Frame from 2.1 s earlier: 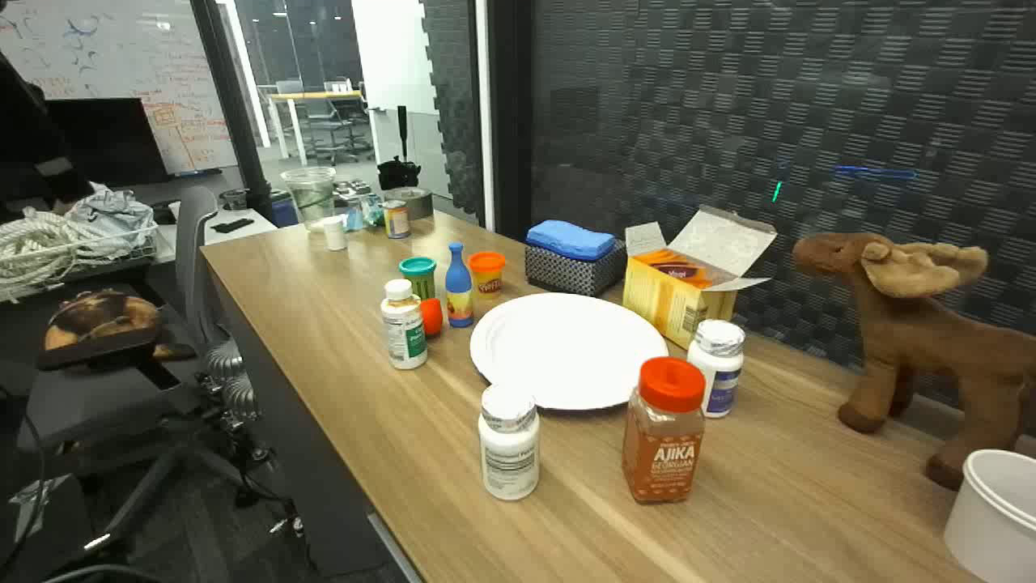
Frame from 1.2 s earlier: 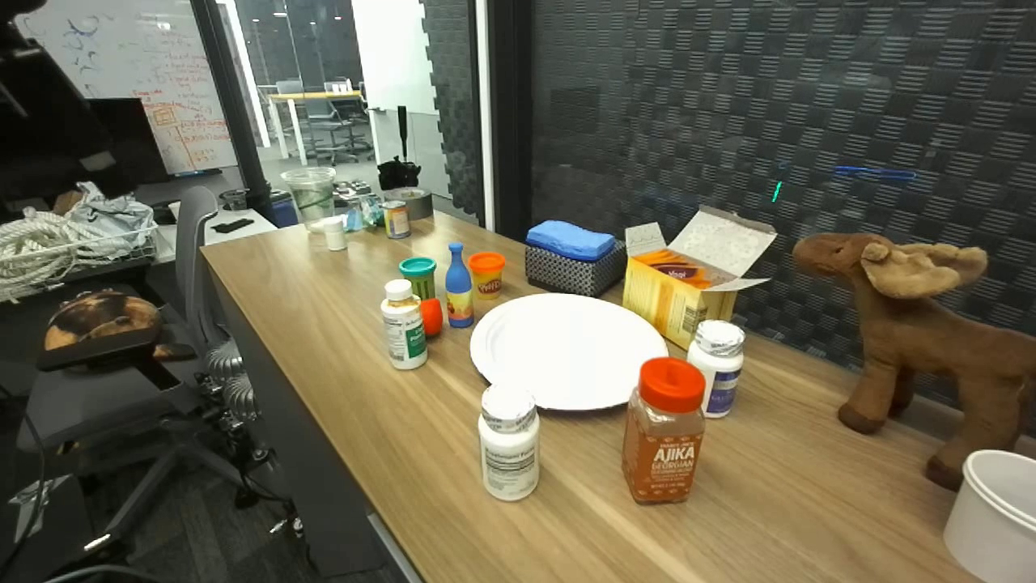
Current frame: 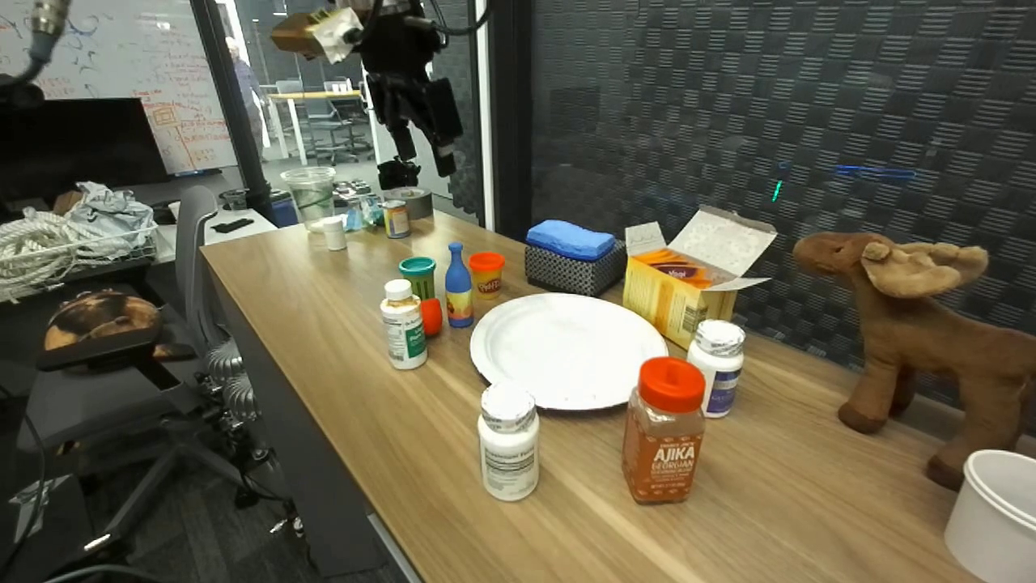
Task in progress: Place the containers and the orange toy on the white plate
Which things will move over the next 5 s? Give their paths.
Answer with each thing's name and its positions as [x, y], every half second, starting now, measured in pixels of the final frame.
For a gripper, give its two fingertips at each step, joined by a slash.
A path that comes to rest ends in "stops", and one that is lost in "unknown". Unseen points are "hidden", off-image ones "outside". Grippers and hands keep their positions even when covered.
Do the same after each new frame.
yellow Play-Doh tub with orange lid: [487, 272] [487, 272] [487, 272] [487, 272] [487, 272] [487, 272] [490, 272] [512, 257] [542, 238] [564, 270] [578, 291]
gripper: [448, 173]/[411, 160] [474, 211]/[437, 197] [475, 235]/[438, 216] [484, 250]/[446, 229] [493, 264]/[454, 242] [496, 278]/[459, 258] [496, 276]/[474, 265] [512, 246]/[488, 237] [550, 227]/[523, 219] [575, 273]/[546, 261] [588, 293]/[560, 280]

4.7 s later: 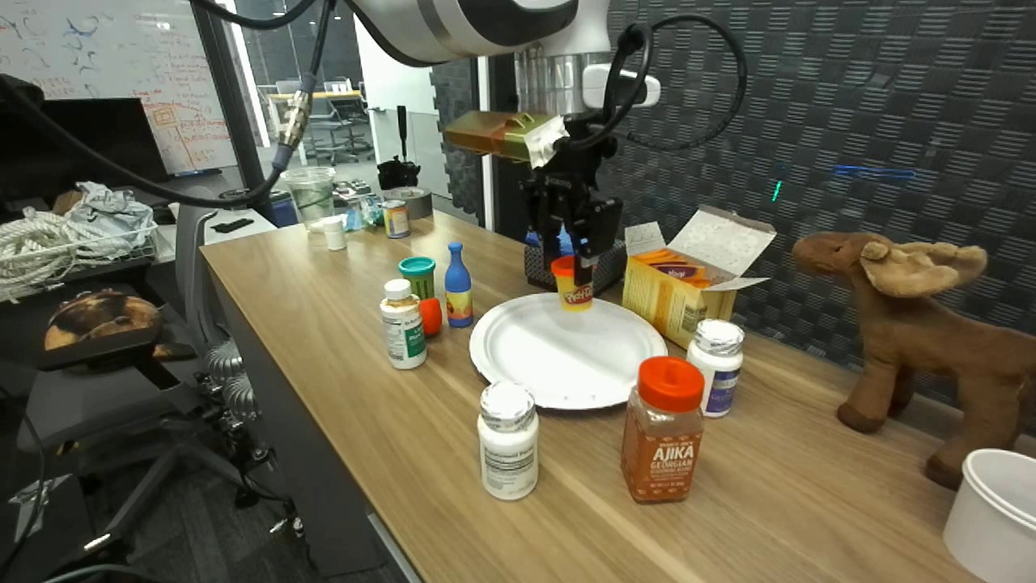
yellow Play-Doh tub with orange lid: [573, 283] [582, 299] [587, 305] stops
gripper: [583, 284]/[554, 271] [592, 299]/[564, 286] [603, 298]/[564, 280] [559, 210]/[510, 198] [453, 176]/[407, 173] [423, 223]/[371, 222] [427, 245]/[371, 247] [427, 268]/[369, 269] [427, 270]/[393, 271] [436, 262]/[384, 264] [438, 260]/[380, 263]

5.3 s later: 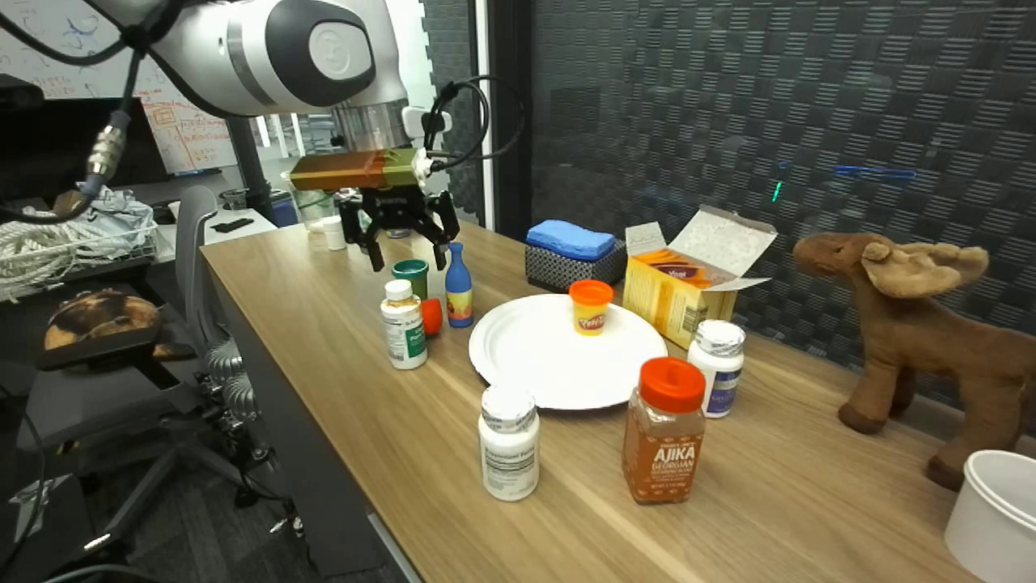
green tub with teal lid: [411, 282] [416, 282] [441, 266] [486, 243] [531, 220] [539, 260] [523, 286] [525, 305] [540, 313] [545, 305] [547, 304]
gripper: [440, 267]/[382, 269] [436, 277]/[397, 278] [448, 258]/[416, 259] [524, 202]/[492, 203] [551, 217]/[519, 216] [558, 256]/[529, 252] [539, 287]/[516, 277] [537, 307]/[519, 295] [548, 314]/[534, 300] [549, 309]/[538, 294] [557, 308]/[546, 292]

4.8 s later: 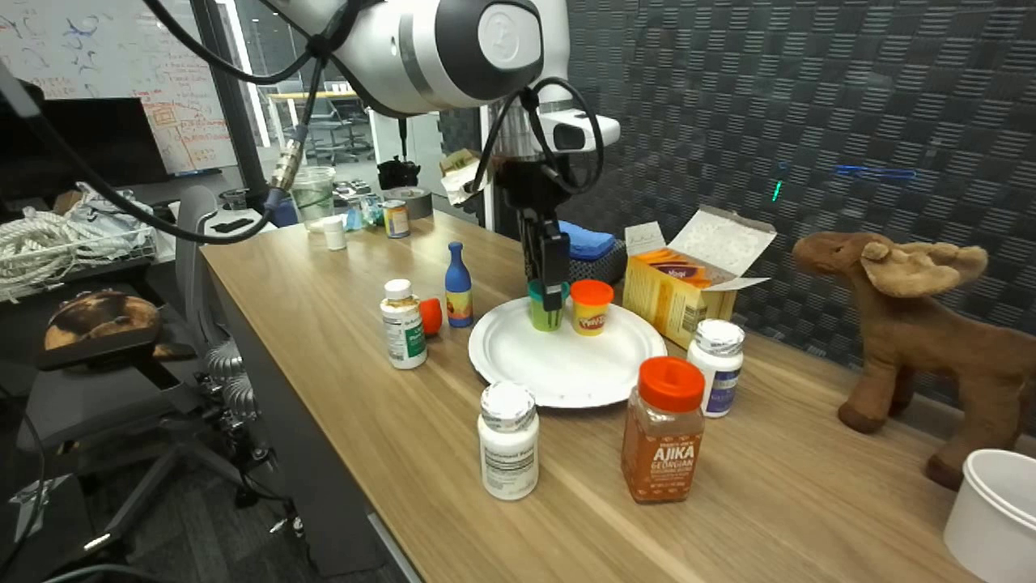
white pill bottle with purple label: [714, 369] [714, 369] [714, 369] [714, 369] [714, 369] [714, 369] [714, 369] [708, 352] [683, 315] [642, 317] [611, 322]
gripper: [553, 309]/[543, 294] [560, 305]/[545, 284] [569, 276]/[548, 251] [654, 262]/[621, 233] [736, 307]/[693, 260] [742, 355]/[701, 297] [727, 375]/[698, 330] [728, 368]/[707, 337] [680, 292]/[656, 273] [625, 293]/[605, 276] [619, 317]/[600, 298]

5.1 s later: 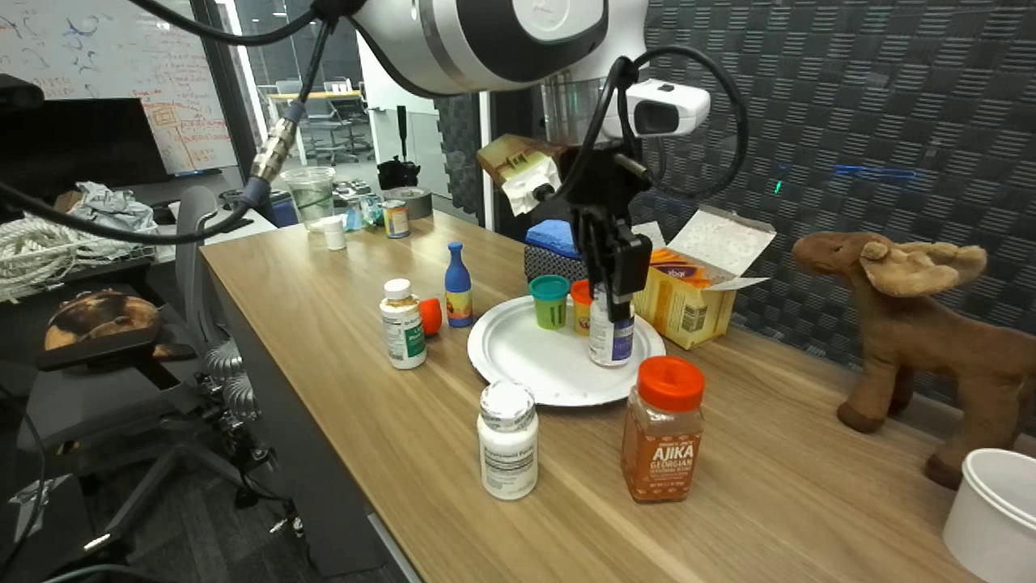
Ajika spice jar with red lid: [662, 431] [662, 431] [662, 431] [662, 431] [662, 431] [662, 431] [662, 431] [662, 431] [662, 431] [653, 401] [633, 337]
gripper: [619, 319]/[601, 300] [616, 324]/[600, 302] [622, 323]/[601, 296] [634, 285]/[595, 248] [604, 303]/[563, 254] [635, 351]/[586, 289] [652, 396]/[600, 327] [686, 408]/[628, 339] [684, 415]/[651, 373] [699, 365]/[666, 331] [657, 220]/[628, 203]

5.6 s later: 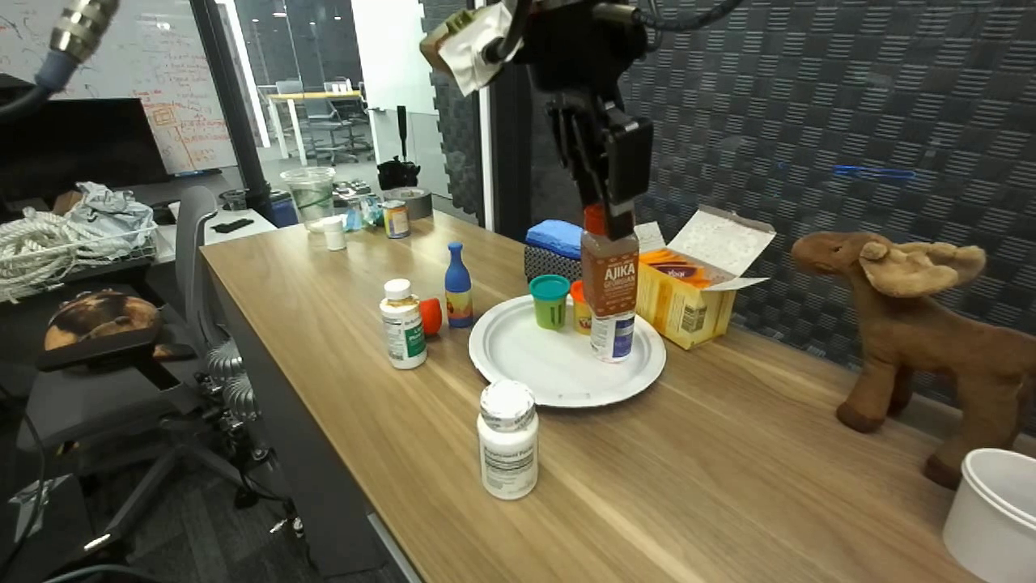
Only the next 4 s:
Ajika spice jar with red lid: [609, 261] [605, 258] [601, 255] [596, 255] [570, 296] [566, 324] [580, 337] stops
gripper: [621, 236]/[596, 218] [628, 223]/[603, 206] [645, 192]/[615, 180] [607, 230]/[581, 213] [583, 271]/[559, 251] [580, 309]/[556, 286] [598, 319]/[572, 297] [610, 319]/[581, 296] [626, 272]/[570, 237]

